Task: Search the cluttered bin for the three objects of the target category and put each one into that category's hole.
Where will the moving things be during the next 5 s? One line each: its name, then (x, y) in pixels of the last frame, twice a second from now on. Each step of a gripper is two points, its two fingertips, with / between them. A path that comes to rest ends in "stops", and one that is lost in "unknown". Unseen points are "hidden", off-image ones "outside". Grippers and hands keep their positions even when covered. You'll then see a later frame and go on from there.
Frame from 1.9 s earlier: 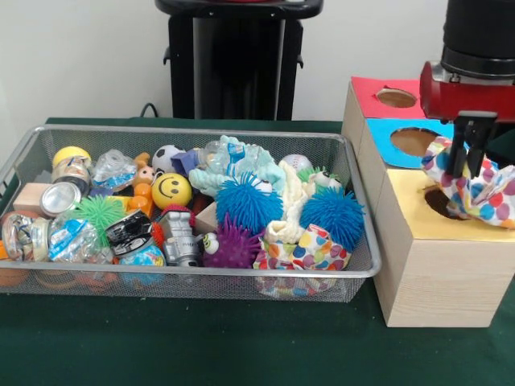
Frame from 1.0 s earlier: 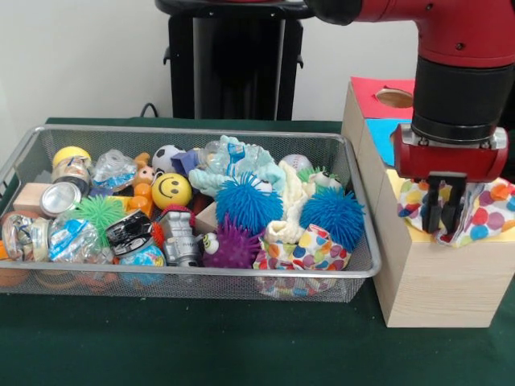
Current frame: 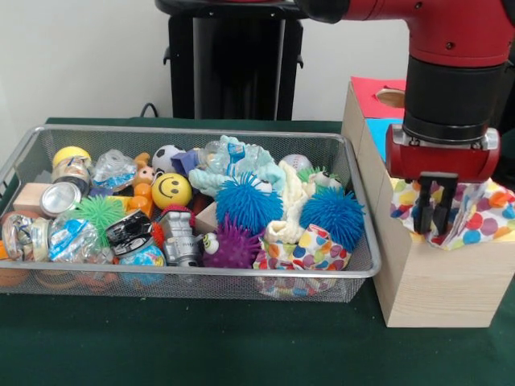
polka-dot cloth: (454, 211) (450, 187) (457, 179) (468, 187) (472, 201) (473, 207) stops
gripper: (424, 233)/(424, 233) (413, 202)/(413, 202) (416, 194)/(416, 194) (443, 204)/(443, 204) (449, 231)/(449, 231) (446, 258)/(446, 258) (445, 258)/(445, 258) (444, 257)/(444, 257) stops

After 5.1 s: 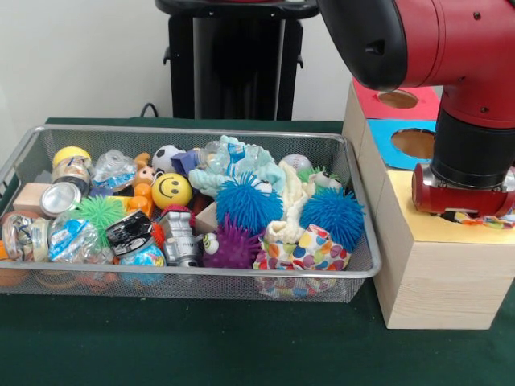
polka-dot cloth: (472, 209) (470, 193) (468, 188) (467, 185) (467, 185) (467, 185) (467, 185) (467, 185) (467, 187) (459, 193) (459, 193)
gripper: (443, 256)/(441, 256) (430, 248)/(425, 248) (438, 213)/(428, 213) (460, 181)/(437, 180) (470, 169)/(431, 168) (483, 152)/(442, 151) outside/(513, 125) outside outside/(481, 174) (494, 205)/(460, 206) (494, 205)/(460, 206)

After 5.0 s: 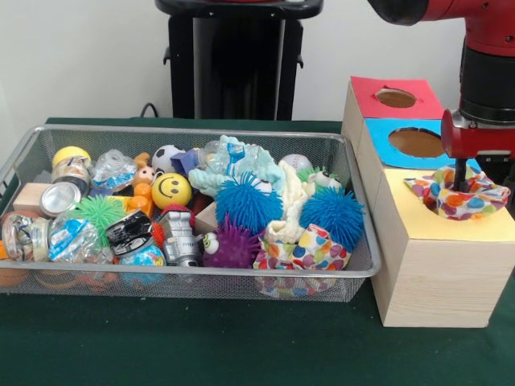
polka-dot cloth: (459, 193) (457, 193) (456, 193) (456, 193) (456, 192) (457, 189) (453, 187) stops
gripper: (494, 205)/(460, 206) (493, 205)/(458, 206) (492, 205)/(458, 206) (492, 204)/(457, 205) (493, 202)/(458, 202) (491, 198)/(455, 199) (479, 199)/(443, 199) (474, 198)/(437, 198) stops

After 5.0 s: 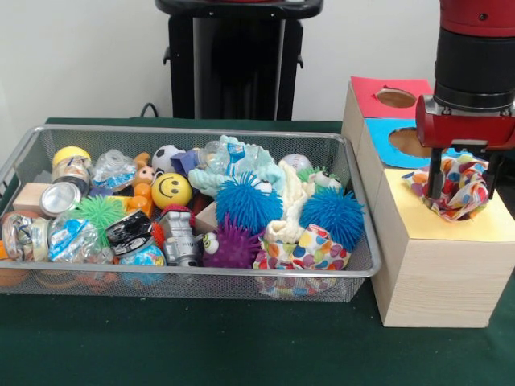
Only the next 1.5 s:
gripper: (472, 199)/(435, 199) (471, 200)/(435, 199) (454, 201)/(454, 201) (447, 197)/(447, 197)

